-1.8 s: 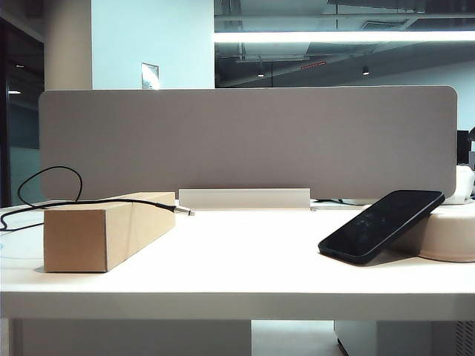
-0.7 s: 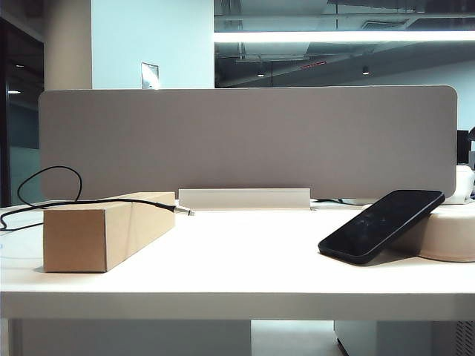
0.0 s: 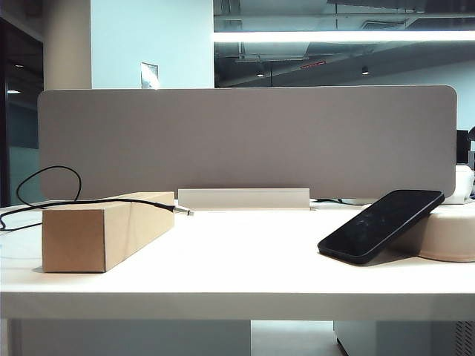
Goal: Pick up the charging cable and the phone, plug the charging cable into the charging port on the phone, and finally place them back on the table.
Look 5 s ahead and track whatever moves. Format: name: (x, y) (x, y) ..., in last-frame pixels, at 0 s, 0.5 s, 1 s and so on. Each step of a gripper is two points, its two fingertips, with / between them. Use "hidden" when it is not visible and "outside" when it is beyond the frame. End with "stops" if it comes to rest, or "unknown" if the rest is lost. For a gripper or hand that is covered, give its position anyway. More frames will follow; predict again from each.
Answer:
black smartphone: (381, 226) (381, 226) (381, 226) (381, 226) (381, 226) (381, 226) (373, 218) (358, 189) (373, 121) (382, 94) (384, 95)
robot's left gripper: outside outside outside/(3, 63) (53, 60)/(56, 59) (94, 57)/(99, 54) (85, 65)/(95, 61) (82, 73)/(92, 69) (99, 71)/(108, 68) (178, 121)/(183, 123) (175, 177)/(177, 187) (172, 195)/(170, 206)
robot's right gripper: outside outside (471, 134)/(471, 134) (421, 184)/(464, 218) (396, 212)/(433, 248) (352, 224)/(384, 258) (361, 233)/(372, 244) (352, 219)/(355, 222) (359, 132)/(361, 135) (374, 109)/(376, 111) (376, 116)/(379, 118)

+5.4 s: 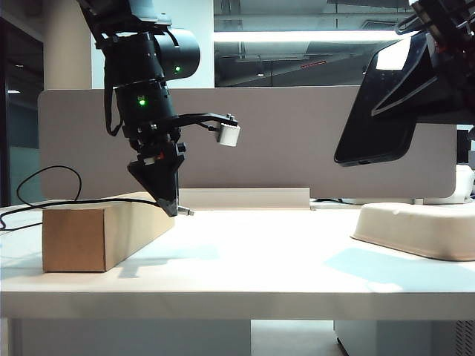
black smartphone: (385, 98) (385, 98) (385, 98) (385, 98) (385, 95) (377, 58) hidden hidden hidden hidden hidden
black charging cable: (80, 201) (80, 201) (80, 201) (80, 201) (85, 199) (111, 173) (123, 124) (120, 105) (117, 100) stops
robot's left gripper: (176, 207)/(174, 216) (177, 213)/(175, 222) (184, 215)/(183, 220) (181, 214)/(180, 221) (182, 216)/(182, 218) (238, 156)/(240, 155) (276, 39)/(277, 34) outside outside outside outside
robot's right gripper: (377, 116)/(379, 119) (377, 116)/(379, 119) (377, 116)/(379, 119) (377, 116)/(379, 119) (377, 116)/(379, 119) (367, 82)/(369, 85) outside outside outside stops

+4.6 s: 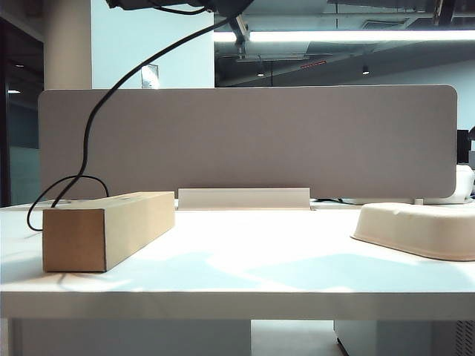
black smartphone: hidden hidden hidden hidden (367, 1) (379, 80) (390, 163) (390, 193) (391, 220) (401, 222) (409, 222)
black charging cable: (116, 99) (115, 101) (118, 102) (119, 101) (119, 115) (138, 182) (155, 239) (155, 237) (156, 236) (158, 241) (159, 245)
robot's left gripper: outside outside outside outside outside (237, 78)/(241, 45) (187, 68)/(188, 65) (149, 66)/(151, 64) (114, 41)/(116, 40) (49, 47)/(51, 46) (37, 42)/(40, 41)
robot's right gripper: outside outside outside outside outside (383, 71)/(385, 74) (384, 175)/(386, 177) (386, 218)/(389, 221) (389, 228)/(391, 230) (397, 232)/(404, 239) (389, 227)/(438, 268)

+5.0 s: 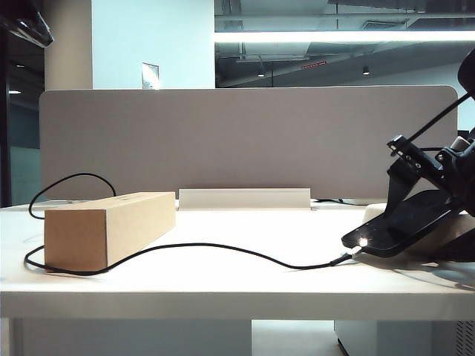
robot's left gripper: (37, 42)/(40, 41) (37, 42)/(40, 41) (24, 62)/(27, 61) (18, 80)/(21, 79) outside/(2, 122) outside/(1, 165) outside outside outside outside outside
robot's right gripper: (390, 228)/(439, 268) (398, 219)/(455, 264) (470, 147)/(472, 148) outside outside outside outside stops

